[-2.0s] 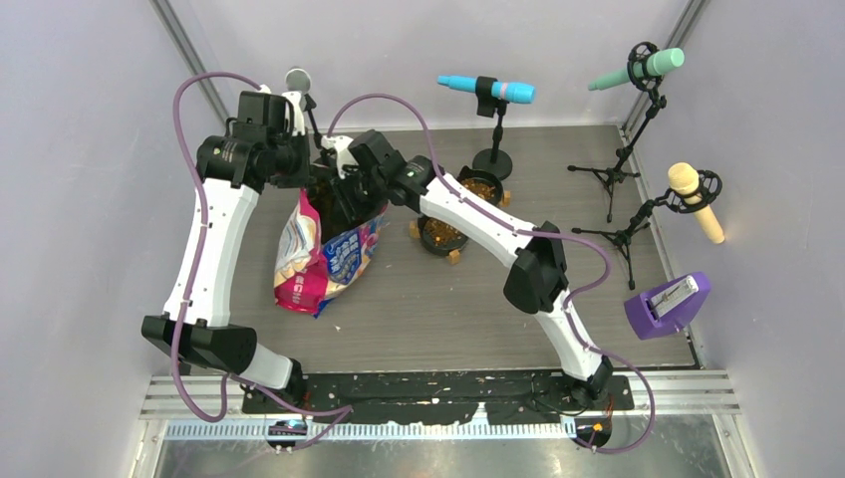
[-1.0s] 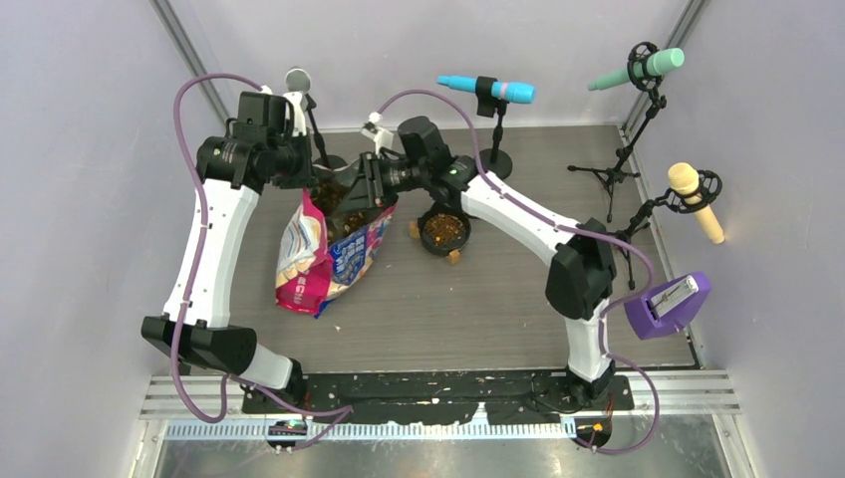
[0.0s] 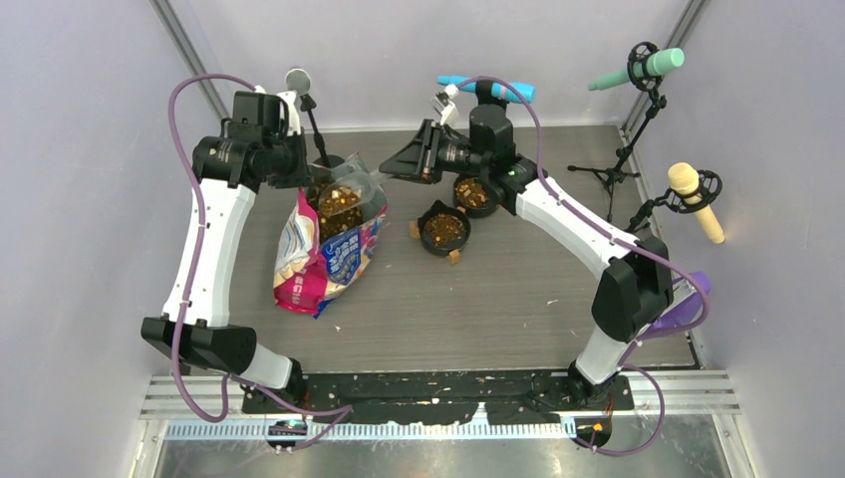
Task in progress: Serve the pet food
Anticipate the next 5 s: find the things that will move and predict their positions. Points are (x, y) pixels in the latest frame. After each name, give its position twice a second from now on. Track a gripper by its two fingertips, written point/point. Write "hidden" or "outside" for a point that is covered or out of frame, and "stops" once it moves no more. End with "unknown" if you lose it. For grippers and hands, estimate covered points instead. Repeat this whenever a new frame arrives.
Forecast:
clear plastic scoop: (347, 191) (351, 184) (393, 164) (430, 164) (461, 189) (475, 210) (482, 214) (485, 216) (482, 219) (474, 244) (472, 259)
robot's right gripper: (382, 170)/(386, 173) (392, 164)/(393, 169) (426, 152)/(425, 158) (480, 145)/(480, 150) (495, 179)/(498, 184) (501, 202)/(506, 206) (496, 198)/(503, 201) (497, 198)/(504, 201) (499, 204)/(506, 207) (488, 223)/(493, 225) (490, 251)/(496, 254)

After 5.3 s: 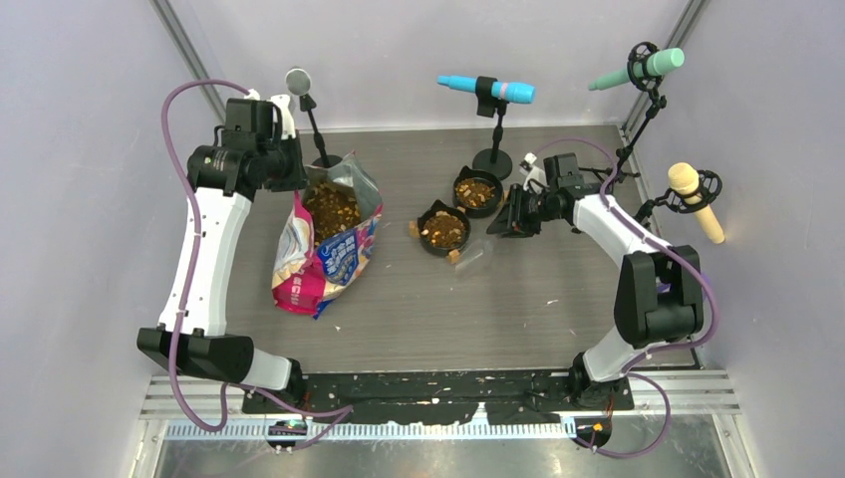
clear plastic scoop: (475, 254) (481, 247) (500, 237) stops
robot's left gripper: (307, 181)/(307, 181) (307, 181)/(307, 181) (307, 181)/(307, 181) (307, 181)/(307, 181) (307, 183)/(308, 183) (309, 185)/(309, 185) (303, 185)/(312, 184) (298, 203)/(330, 209) (303, 249)/(334, 266) (313, 246)/(328, 255) (314, 247)/(314, 248)
robot's right gripper: (491, 232)/(497, 235) (494, 222)/(513, 226) (508, 220)/(538, 223) (465, 201)/(489, 197) (378, 163)/(401, 153) (345, 189)/(363, 179) (353, 169)/(354, 169) stops

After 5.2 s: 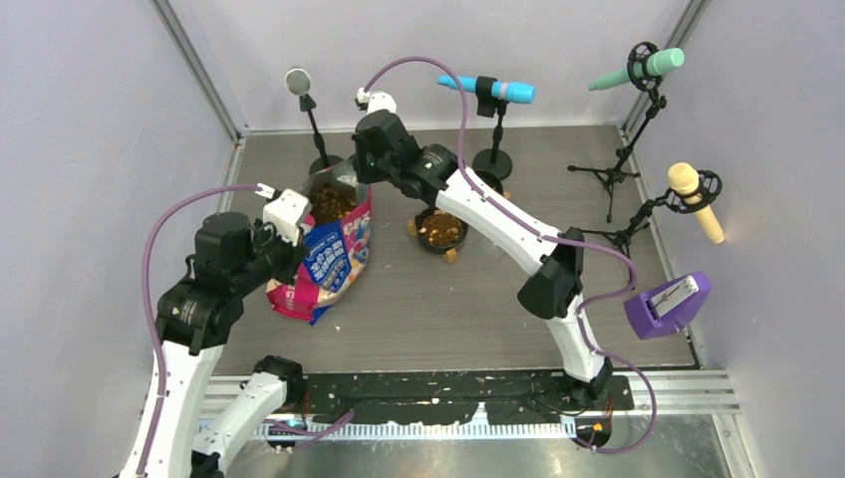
pink and blue cat food bag: (323, 244) (343, 247) (350, 248) (355, 248) (354, 247) (354, 246) (358, 246) (371, 249) (386, 255) (396, 261) (395, 263)
robot's left gripper: (308, 247)/(308, 247) (302, 240)/(303, 240) (306, 232)/(306, 232) (309, 227)/(309, 227) (307, 222)/(307, 223) (306, 222)/(306, 222) (306, 220)/(307, 220) (315, 214)/(316, 215) (327, 213)/(328, 213) (334, 224)/(334, 224) (330, 228)/(330, 228)
robot's right gripper: (359, 164)/(360, 164) (399, 168)/(400, 168) (409, 154)/(437, 143) (407, 195)/(415, 164) (407, 206)/(406, 175) (392, 209)/(388, 189) (393, 200)/(393, 199) (426, 213)/(426, 212) (447, 226)/(447, 225) (457, 233)/(457, 232) (456, 226)/(456, 225)

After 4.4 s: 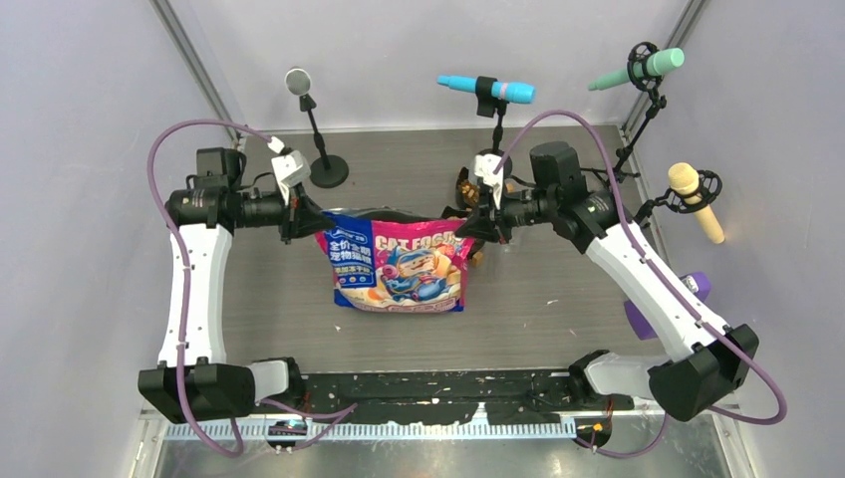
robot's left gripper: (335, 221)/(335, 221) (330, 226)/(331, 226) (327, 232)/(327, 233) (331, 234)/(331, 240) (334, 237)/(334, 241) (338, 235)/(338, 241) (347, 227)/(347, 243) (345, 237)/(345, 237) (336, 227)/(336, 228) stops
robot's right gripper: (458, 231)/(458, 230) (457, 227)/(457, 225) (454, 224)/(455, 220) (411, 223)/(416, 184) (375, 234)/(380, 193) (371, 216)/(377, 170) (376, 251)/(378, 206) (389, 259)/(386, 216) (403, 245)/(401, 212) (406, 244)/(406, 199) (376, 252)/(374, 207)

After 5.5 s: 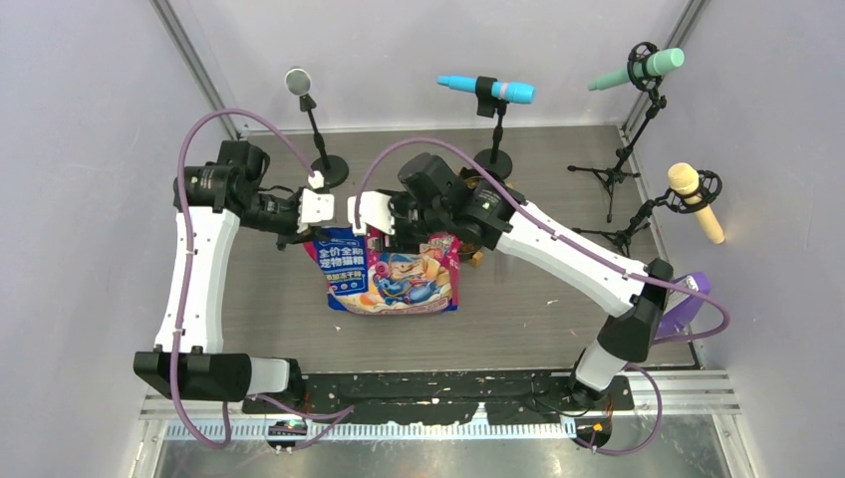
robot's right gripper: (393, 240)/(392, 213) (413, 234)/(412, 217) (440, 224)/(440, 214) (437, 219)/(438, 214) (409, 224)/(413, 196) (361, 248)/(361, 216) (353, 230)/(354, 223) (387, 228)/(387, 221) (426, 220)/(426, 218) (455, 213)/(456, 211) (475, 207)/(478, 199)

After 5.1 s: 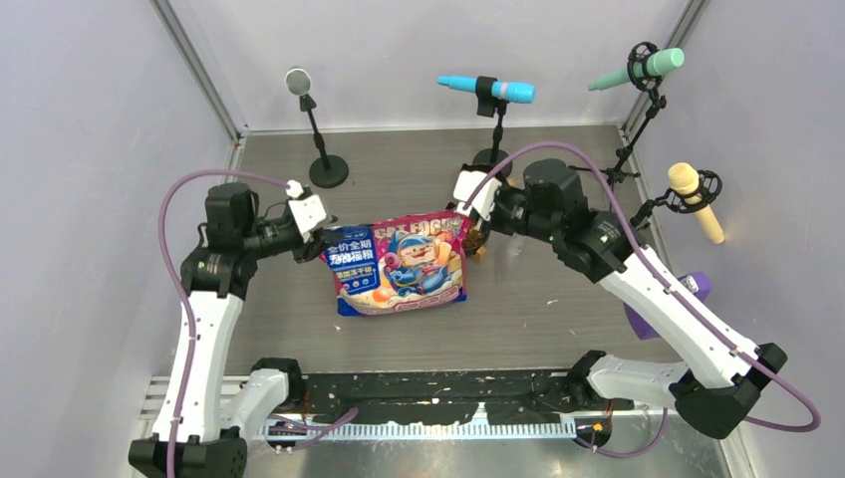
robot's left gripper: (338, 221)/(344, 235) (309, 212)/(340, 244) (297, 199)/(327, 230) (319, 230)/(335, 256) (321, 237)/(327, 246) (325, 235)/(326, 236) (329, 236)/(331, 240) (329, 236)/(329, 236) stops
robot's right gripper: (475, 205)/(478, 196) (429, 165)/(442, 144) (398, 172)/(411, 145) (349, 234)/(353, 199) (338, 239)/(339, 223) (337, 235)/(337, 227) (333, 235)/(333, 232) (336, 232)/(336, 231) (348, 227)/(348, 226) (376, 219)/(376, 218) (410, 214)/(410, 213)

